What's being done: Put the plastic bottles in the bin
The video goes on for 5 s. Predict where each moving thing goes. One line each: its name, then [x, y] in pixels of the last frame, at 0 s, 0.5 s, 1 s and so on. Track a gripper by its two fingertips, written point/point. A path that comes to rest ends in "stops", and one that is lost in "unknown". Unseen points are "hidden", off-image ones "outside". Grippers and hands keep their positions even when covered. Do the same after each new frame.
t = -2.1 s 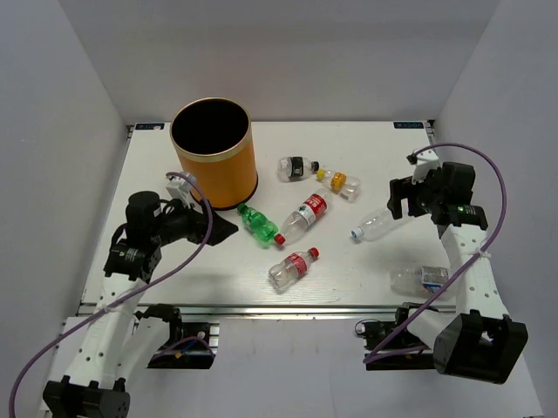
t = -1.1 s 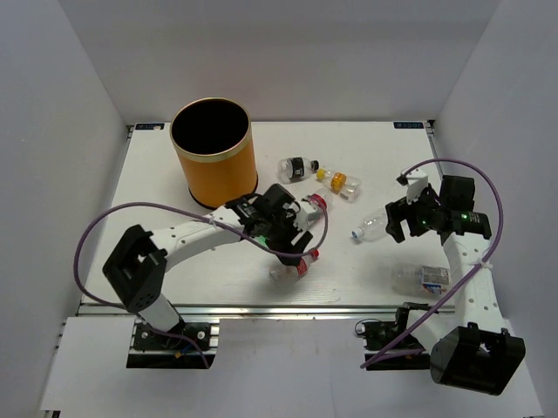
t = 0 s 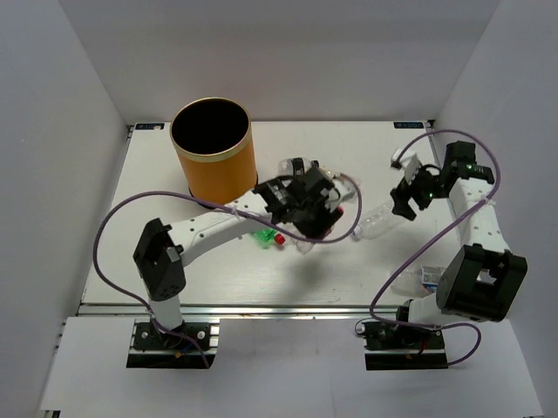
small clear bottle with red label: [316, 230] [278, 124] [243, 109] [219, 117] [220, 145] hidden hidden hidden hidden hidden hidden
clear bottle with blue cap: [380, 221] [380, 221] [379, 220] [379, 220] [378, 220] [374, 218] [369, 205] [338, 109] [252, 88] [217, 96] [202, 148]
robot's left gripper: [309, 222]/[321, 236] [258, 123]/[277, 125] [234, 111]/[250, 106] [192, 114]/[214, 101] [201, 105]/[229, 97] [239, 181]/[266, 183] [241, 211]/[270, 208] [235, 231]/[263, 228] [220, 240]/[246, 237] [218, 245]/[245, 241] [234, 234]/[260, 229]
robot's right gripper: [393, 211]/[407, 191] [400, 209]/[399, 183] [397, 223]/[395, 198] [397, 219]/[397, 194] [395, 219]/[391, 193] [387, 224]/[379, 202] [382, 223]/[378, 212] [339, 123]/[343, 110] [241, 106]/[243, 95] [207, 112]/[210, 97] [210, 124]/[219, 103]

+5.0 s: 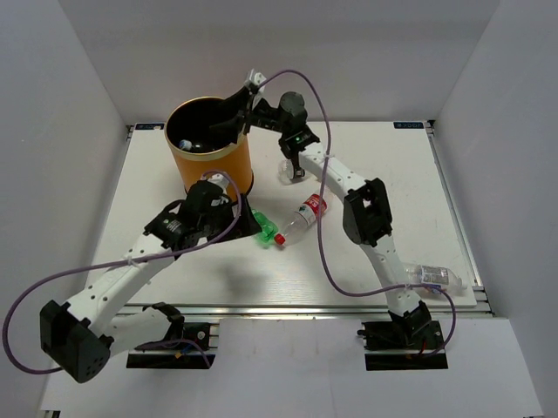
green bottle: [258, 224] [258, 222] [259, 217] [257, 218] [247, 223] [240, 227] [237, 225] [240, 218] [265, 176] [257, 101] [208, 90]
robot's left gripper: [234, 234]/[260, 229] [246, 237]/[273, 227] [255, 229]/[281, 219] [251, 231]/[274, 221] [235, 241]/[259, 229] [220, 250]/[244, 237] [214, 247]/[236, 236] [223, 235]/[242, 231] [252, 216]/[272, 219] [246, 110]/[270, 106] [185, 116]/[206, 104]
robot's right gripper: [210, 124]/[219, 103] [342, 82]/[348, 78] [349, 175]/[358, 168] [352, 182]/[360, 177] [352, 186]/[359, 180] [351, 188]/[358, 182] [351, 189]/[358, 183] [351, 190]/[358, 184] [353, 192]/[354, 192] [350, 207]/[355, 201] [344, 219]/[350, 195]

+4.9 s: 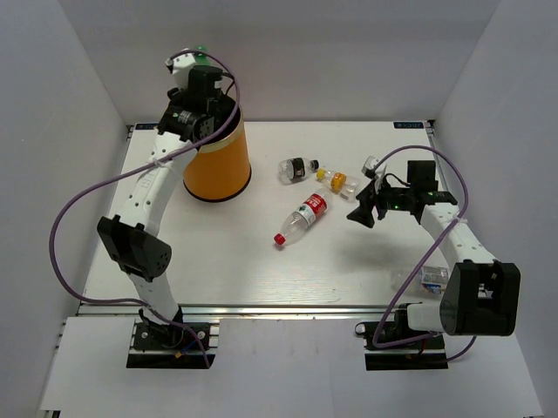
green bottle: [203, 77] [219, 128] [204, 138] [202, 139] [202, 139] [202, 139] [202, 139] hidden hidden hidden hidden
large clear bottle with red label: [305, 215] [305, 215] [304, 215] [292, 204] [245, 123] [212, 97] [219, 120] [209, 126] [204, 129] stops
robot's left gripper: [194, 112]/[215, 101] [188, 126]/[217, 114] [171, 146]/[203, 135] [170, 175]/[201, 165] [168, 202]/[198, 193] [177, 212]/[206, 204] [208, 205]/[233, 201] [275, 174]/[283, 176] [280, 161]/[301, 171] [286, 157]/[305, 170] [288, 173]/[298, 179]
robot's right gripper: [346, 216]/[356, 198] [322, 219]/[314, 192] [319, 226]/[301, 206] [299, 215]/[292, 208] [248, 134]/[248, 119] [201, 101]/[205, 86] [199, 112]/[209, 89] [340, 60]/[364, 48] [368, 191]/[369, 191] [371, 200]/[372, 199] [368, 201]/[371, 199]

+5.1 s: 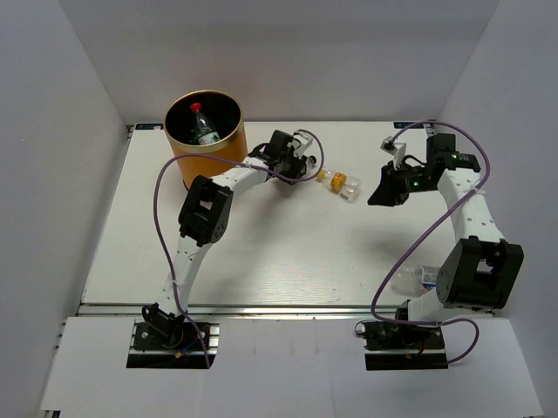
clear bottle with black label: [298, 167] [285, 123] [221, 104] [203, 128] hidden hidden hidden hidden hidden hidden hidden
clear bottle with yellow cap: [340, 183] [340, 183] [340, 183] [340, 183] [336, 183] [331, 180] [298, 131] [238, 87] [209, 105] [220, 124] [227, 132]
robot's left gripper: [288, 173]/[298, 179] [270, 96]/[287, 102] [185, 96]/[204, 92] [185, 117]/[214, 112] [195, 137]/[225, 136] [197, 177]/[225, 177] [188, 197]/[216, 199] [180, 207]/[209, 208] [179, 218]/[207, 216] [211, 208]/[234, 210] [261, 205]/[274, 210]
robot's right gripper: [368, 202]/[370, 200] [367, 203]/[369, 202] [363, 206]/[371, 198] [357, 191]/[371, 174] [334, 188]/[345, 172] [337, 196]/[345, 184] [290, 144]/[295, 127] [227, 93]/[233, 72] [199, 116]/[210, 92] [219, 94]/[228, 80] [329, 113]/[352, 88]

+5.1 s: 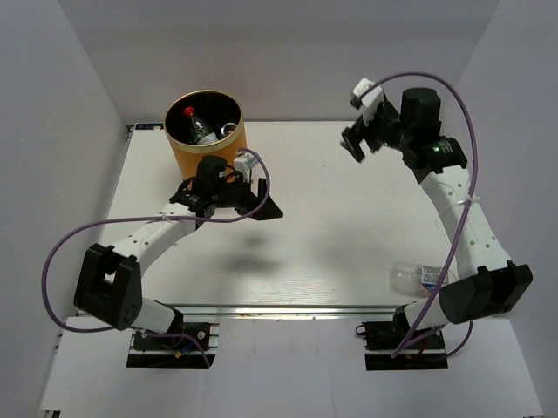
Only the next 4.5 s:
clear bottle with blue-white label: [425, 280] [425, 280] [425, 280] [427, 282] [426, 281] [400, 199] [294, 127] [244, 81] [210, 118] [194, 128]
robot's left gripper: [267, 208]/[282, 214] [277, 212]/[292, 221] [272, 225]/[287, 234] [271, 226]/[286, 236] [265, 223]/[282, 233] [254, 214]/[273, 224] [212, 211]/[236, 215] [200, 224]/[225, 223] [204, 227]/[228, 226] [217, 225]/[242, 224]
robot's right gripper: [341, 142]/[362, 117] [408, 238]/[419, 209] [415, 277]/[414, 249] [413, 296]/[412, 269] [412, 295]/[412, 275] [376, 205]/[377, 184] [260, 114]/[266, 89] [222, 86]/[232, 59] [201, 119]/[212, 90] [236, 85]/[257, 58]

